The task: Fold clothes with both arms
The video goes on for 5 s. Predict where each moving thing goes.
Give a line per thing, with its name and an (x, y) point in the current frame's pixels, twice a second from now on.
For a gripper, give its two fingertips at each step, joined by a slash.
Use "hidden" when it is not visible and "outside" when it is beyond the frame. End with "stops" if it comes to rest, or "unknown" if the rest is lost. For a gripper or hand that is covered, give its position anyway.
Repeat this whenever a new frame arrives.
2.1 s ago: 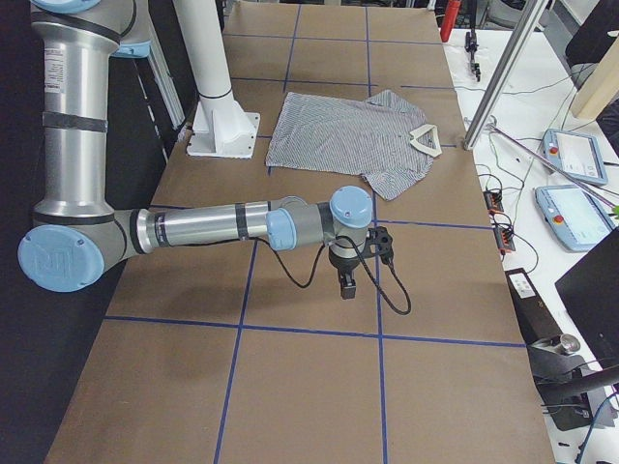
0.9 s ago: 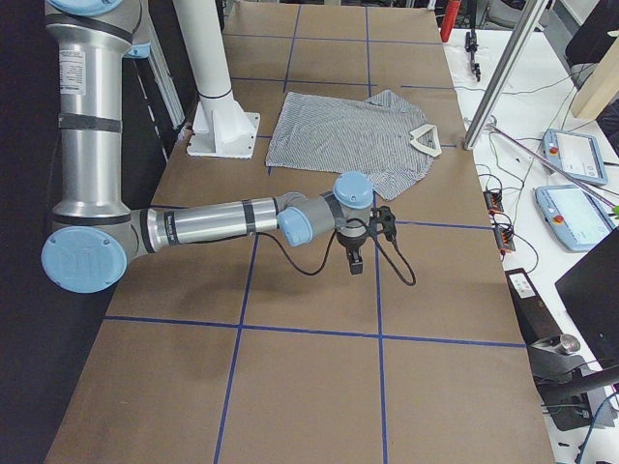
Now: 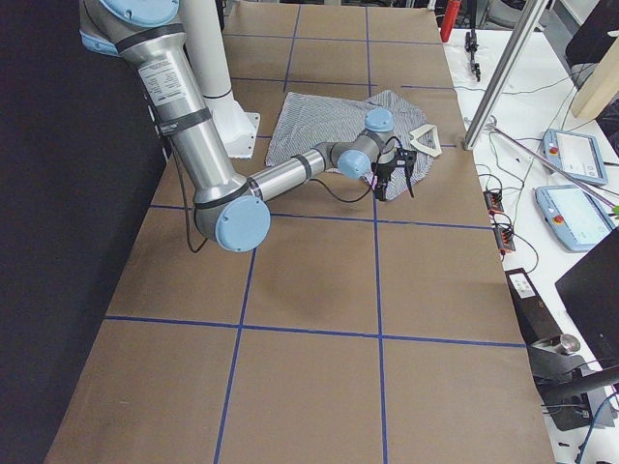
robot's left gripper: outside/(347, 6) outside/(347, 6) outside/(347, 6) outside/(347, 6) outside/(347, 6) outside/(346, 6) outside/(347, 6) (351, 0)/(346, 6) (362, 10)/(357, 15) (377, 49)/(377, 55) (390, 75)/(390, 83)
robot's right gripper: (388, 182)/(383, 201) (393, 190)/(388, 206) (393, 190)/(388, 204) (390, 192)/(386, 205) (388, 198)/(388, 200) (394, 173)/(394, 173) (405, 154)/(405, 154) (408, 154)/(408, 154) (412, 139)/(405, 154) (397, 138)/(388, 158) (383, 145)/(374, 166)

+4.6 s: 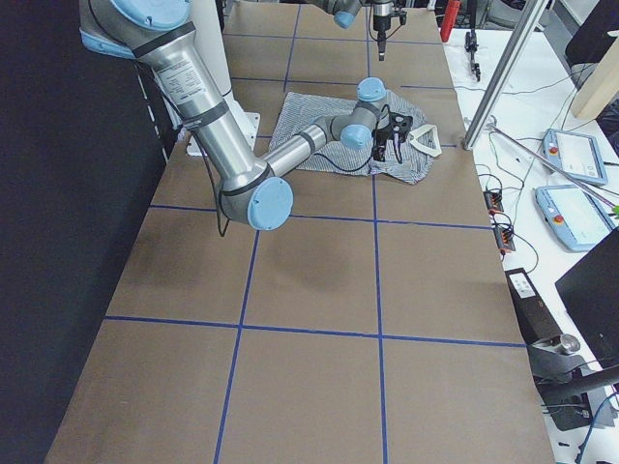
robot's left gripper: (380, 54)/(380, 61) (390, 77)/(391, 85) (388, 88)/(388, 95) (386, 91)/(386, 97) (386, 92)/(386, 96) (389, 93)/(389, 93) (392, 93)/(393, 93) (388, 110)/(388, 110) (390, 117)/(390, 117) (388, 110)/(389, 115) (371, 93)/(372, 99)
robot's right gripper: (393, 140)/(385, 160) (382, 146)/(374, 166) (382, 146)/(373, 167) (382, 148)/(374, 169) (382, 149)/(373, 169) (382, 149)/(373, 170) (381, 149)/(373, 169) (381, 150)/(372, 170) (381, 151)/(372, 171) (378, 147)/(369, 167) (333, 130)/(321, 147)

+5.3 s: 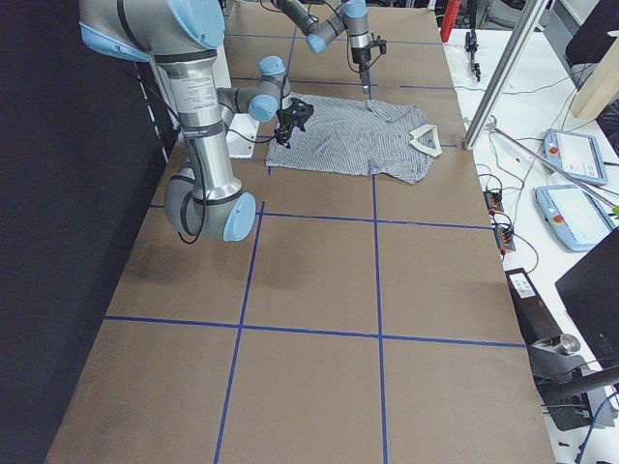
robot's left gripper: (366, 90)/(366, 96) (362, 90)/(363, 96) (362, 90)/(363, 96) (362, 90)/(362, 96) (361, 90)/(362, 96) (360, 89)/(361, 95) (360, 89)/(361, 95) (360, 88)/(360, 94) (336, 86)/(337, 92) (302, 87)/(303, 95) (293, 90)/(294, 98)
robot's right gripper: (305, 132)/(292, 148) (279, 148)/(265, 159) (273, 157)/(259, 166) (273, 159)/(262, 167) (276, 159)/(266, 167) (276, 160)/(267, 166) (274, 162)/(267, 167) (271, 161)/(270, 162) stops

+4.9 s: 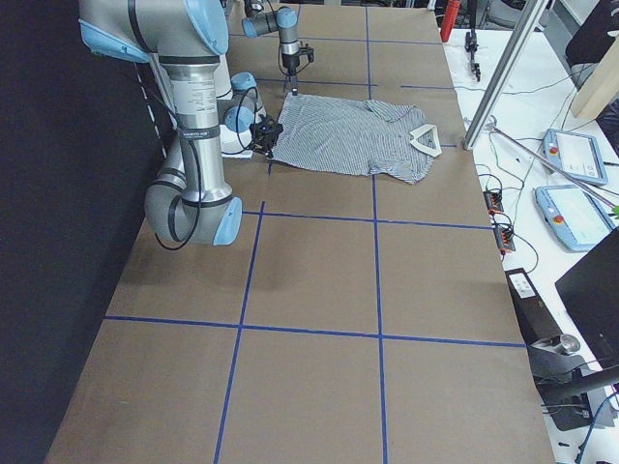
striped polo shirt: (353, 137) (353, 137) (353, 137) (353, 137) (352, 137) (352, 137) (354, 138) (356, 138) (361, 138) (373, 139) (375, 139)
robot's left gripper: (294, 90)/(295, 98) (293, 92)/(293, 99) (292, 92)/(292, 98) (291, 93)/(291, 98) (291, 96)/(291, 96) (280, 96)/(280, 97) (268, 95)/(268, 96) (271, 88)/(271, 88) (312, 85)/(312, 86) (358, 89)/(358, 89) (381, 93)/(381, 93)
robot's right gripper: (271, 158)/(271, 158) (271, 157)/(271, 158) (271, 157)/(271, 157) (271, 157)/(271, 157) (271, 156)/(271, 157) (270, 158)/(270, 158) (267, 167)/(267, 168) (275, 157)/(275, 157) (324, 149)/(323, 149) (371, 161)/(371, 161) (401, 163)/(400, 163)

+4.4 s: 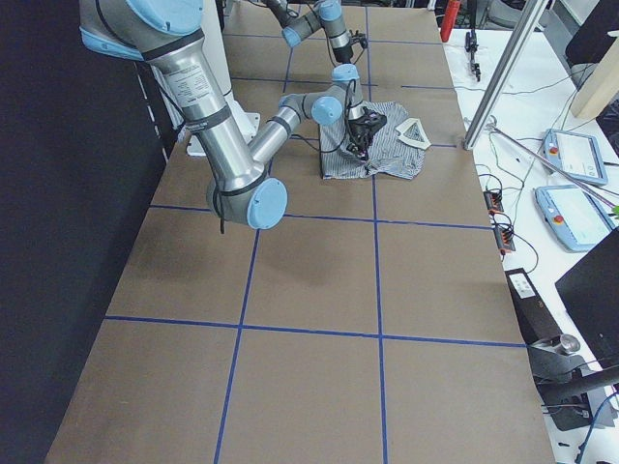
robot's left gripper: (352, 88)/(352, 89) (379, 93)/(379, 93) (386, 94)/(386, 94) (389, 96)/(389, 96) (392, 95)/(392, 96) (393, 96)/(393, 97) (392, 96)/(392, 96) (390, 86)/(390, 86) (387, 83)/(387, 83) (389, 88)/(389, 88) (391, 93)/(391, 93)
robot's right gripper: (365, 160)/(365, 160) (399, 163)/(398, 163) (404, 165)/(404, 166) (406, 167)/(406, 167) (409, 169)/(409, 169) (411, 168)/(410, 170) (411, 166)/(411, 166) (402, 158)/(402, 158) (399, 157)/(399, 158) (406, 164)/(406, 164) (411, 169)/(410, 169)

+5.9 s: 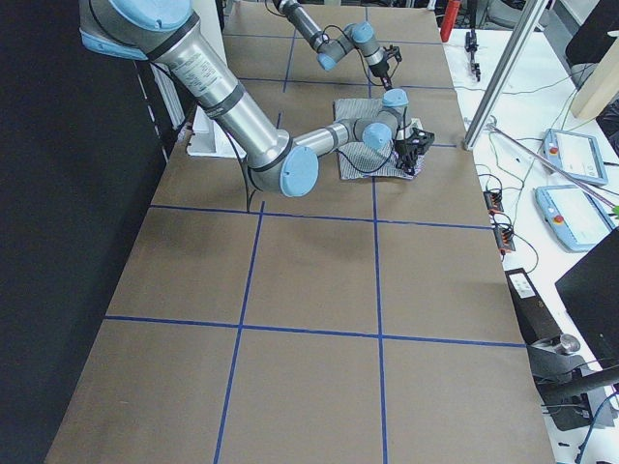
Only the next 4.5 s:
robot's left gripper: (392, 98)/(392, 98) (393, 99)/(393, 99) (393, 99)/(393, 100) (393, 97)/(394, 101) (398, 89)/(399, 94) (396, 85)/(396, 89) stops
robot's right gripper: (411, 174)/(411, 175) (412, 175)/(412, 175) (413, 174)/(411, 176) (417, 169)/(410, 178) (425, 157)/(416, 168) (385, 160)/(374, 172) (357, 168)/(346, 180) (352, 170)/(341, 181) (350, 172)/(341, 180) (346, 174)/(345, 174)

